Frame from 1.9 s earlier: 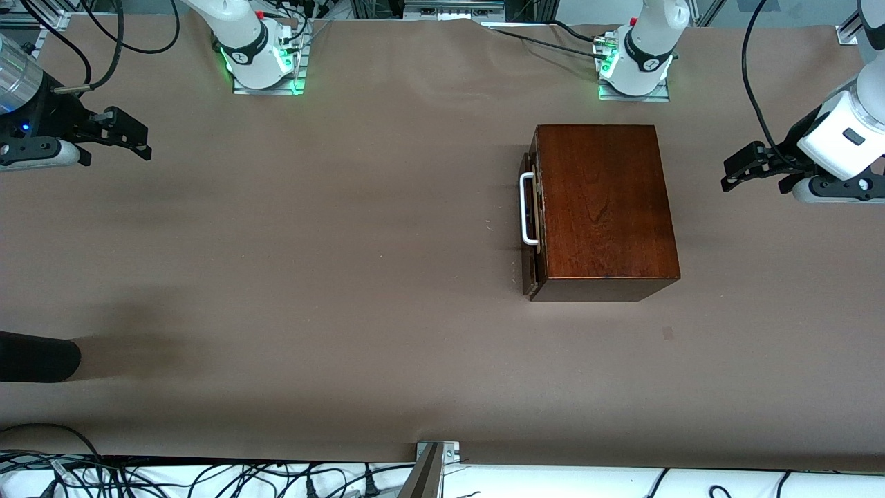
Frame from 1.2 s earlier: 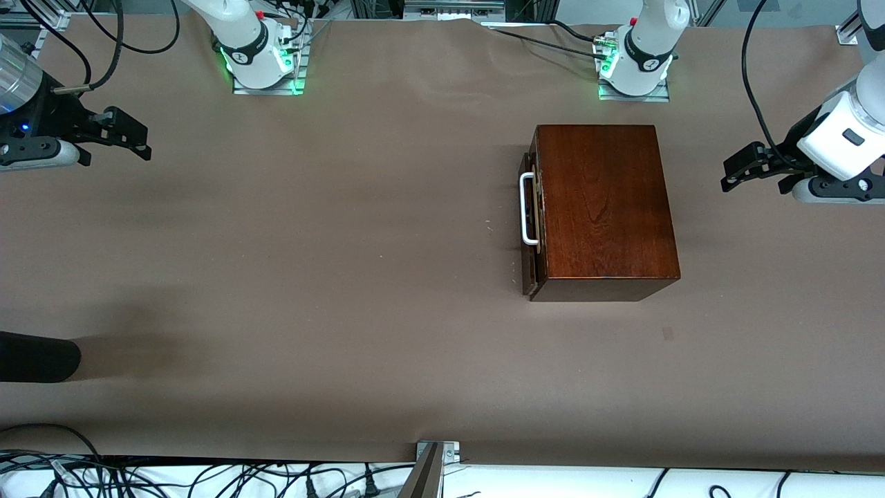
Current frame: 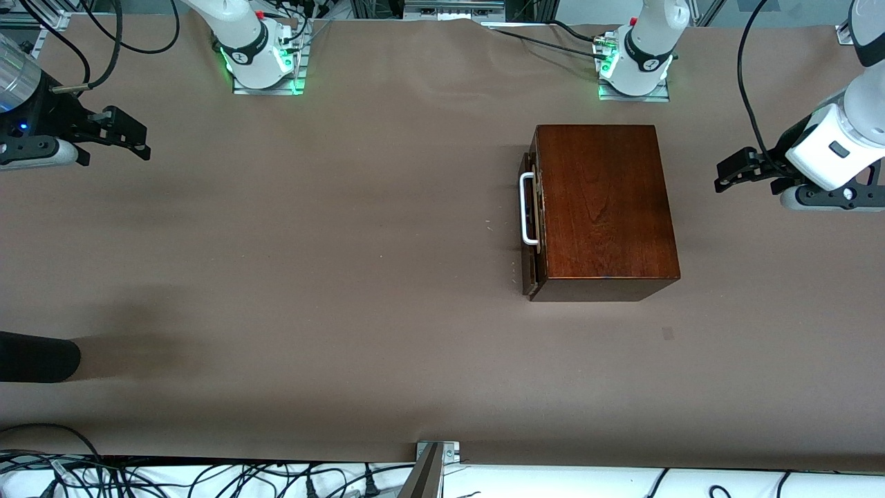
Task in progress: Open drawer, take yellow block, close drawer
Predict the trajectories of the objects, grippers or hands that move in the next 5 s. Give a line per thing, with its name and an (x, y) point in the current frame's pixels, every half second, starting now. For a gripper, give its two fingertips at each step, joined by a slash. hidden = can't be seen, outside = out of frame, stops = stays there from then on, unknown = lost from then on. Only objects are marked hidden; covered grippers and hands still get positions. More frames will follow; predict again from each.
robot's left gripper: (723, 180)/(778, 181) (722, 181)/(777, 182) (721, 180)/(776, 181) (704, 177)/(758, 180) (617, 195)/(668, 204) (542, 196)/(589, 201) (497, 192)/(540, 196) (491, 203)/(532, 204) stops

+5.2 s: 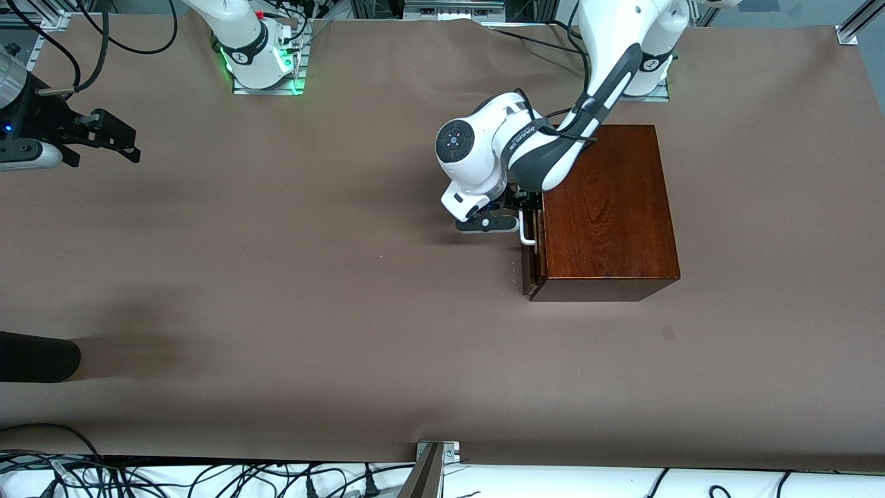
wooden drawer with white handle: (596, 212) (587, 212) (577, 212) (565, 212) (562, 212) (554, 212) (553, 212) (551, 212) stops
yellow block: hidden (542, 194) (535, 194) (524, 194) (521, 192) (513, 192) (512, 192) (510, 192) stops
robot's left gripper: (486, 211)/(523, 209) (481, 211)/(518, 209) (458, 212)/(495, 210) (450, 211)/(488, 209) (447, 211)/(484, 209) (439, 210)/(476, 209) (439, 209)/(475, 207) (440, 206)/(477, 205) (432, 193)/(468, 191) (412, 180)/(453, 179) (480, 188)/(530, 187)

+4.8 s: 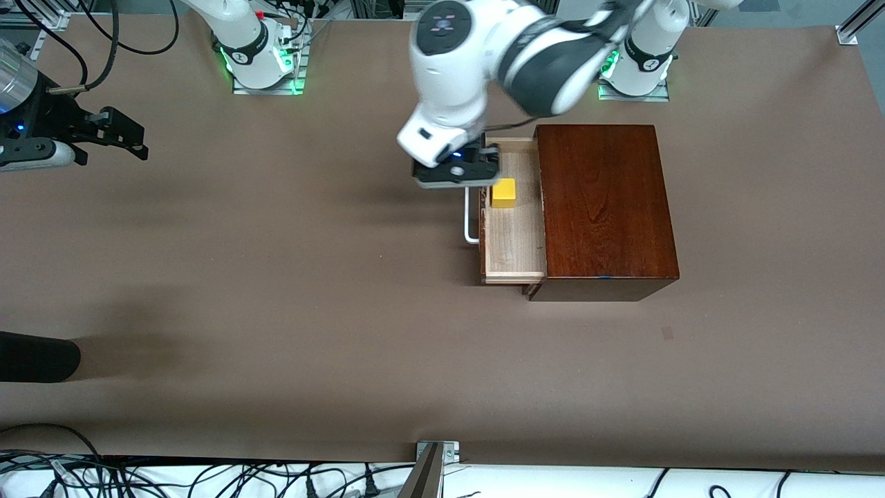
robot's left gripper: (439, 178)/(485, 176) (547, 191)/(600, 194) (658, 195)/(715, 202) (725, 193)/(785, 196) (728, 188)/(786, 190) (748, 190)/(805, 189) stops
robot's right gripper: (88, 160)/(143, 155) (96, 166)/(150, 162) (172, 173)/(220, 158) (315, 151)/(354, 117) (454, 164)/(475, 128) (497, 167)/(504, 134) (506, 179)/(509, 147) (501, 198)/(502, 165) (501, 205)/(503, 173) (500, 207)/(501, 177) (500, 204)/(501, 185)

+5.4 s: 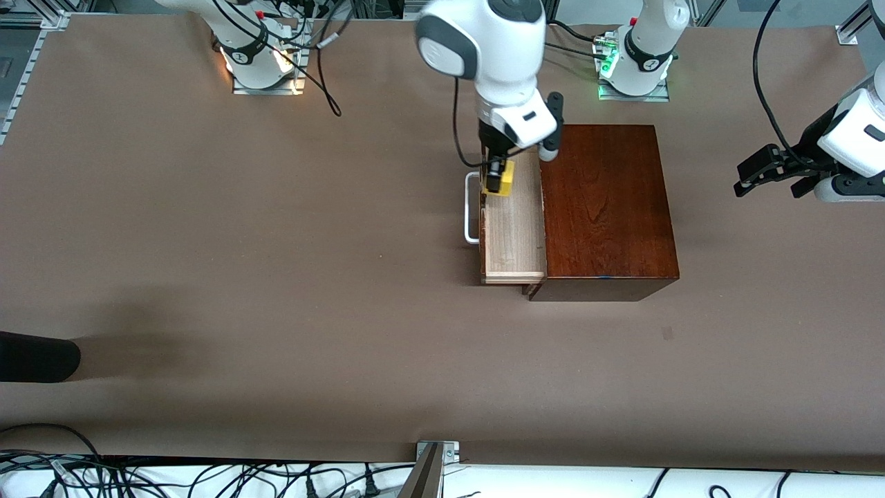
yellow block: (498, 178) (397, 242) (316, 289) (255, 286) (240, 264) (239, 257) stops
robot's left gripper: (743, 186)/(799, 185) (741, 186)/(797, 185) (719, 177)/(775, 179) (669, 156)/(724, 174) (644, 152)/(689, 182) (598, 130)/(628, 171) (570, 124)/(592, 170) (518, 153)/(522, 200) (456, 160)/(457, 202) (455, 187)/(454, 226) (471, 194)/(468, 233)
robot's right gripper: (492, 191)/(496, 170) (372, 257)/(390, 234) (297, 293)/(320, 277) (240, 291)/(262, 283) (225, 265)/(246, 260) (228, 256)/(248, 254) (214, 267)/(247, 263) (171, 248)/(213, 244) (145, 196)/(192, 189) (128, 176)/(177, 168) (109, 179)/(163, 172)

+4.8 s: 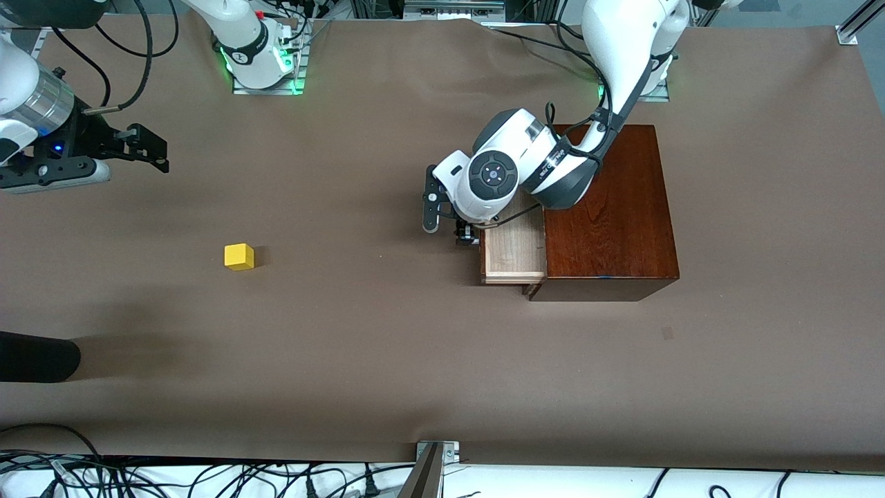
wooden drawer with white handle: (545, 212) (564, 212) (585, 212) (595, 212) stops
robot's left gripper: (464, 195)/(462, 233) (485, 189)/(482, 228) (508, 186)/(506, 225) (521, 188)/(520, 227) (523, 187)/(523, 226) (508, 180)/(510, 221) (583, 203)/(603, 248) (705, 231)/(751, 272) (762, 191)/(826, 203) (735, 166)/(794, 168) (740, 174)/(798, 173)
robot's right gripper: (111, 176)/(164, 168) (96, 178)/(152, 172) (87, 178)/(144, 173) (85, 180)/(142, 175) (86, 182)/(143, 176) (86, 184)/(144, 178) (88, 185)/(145, 179) stops

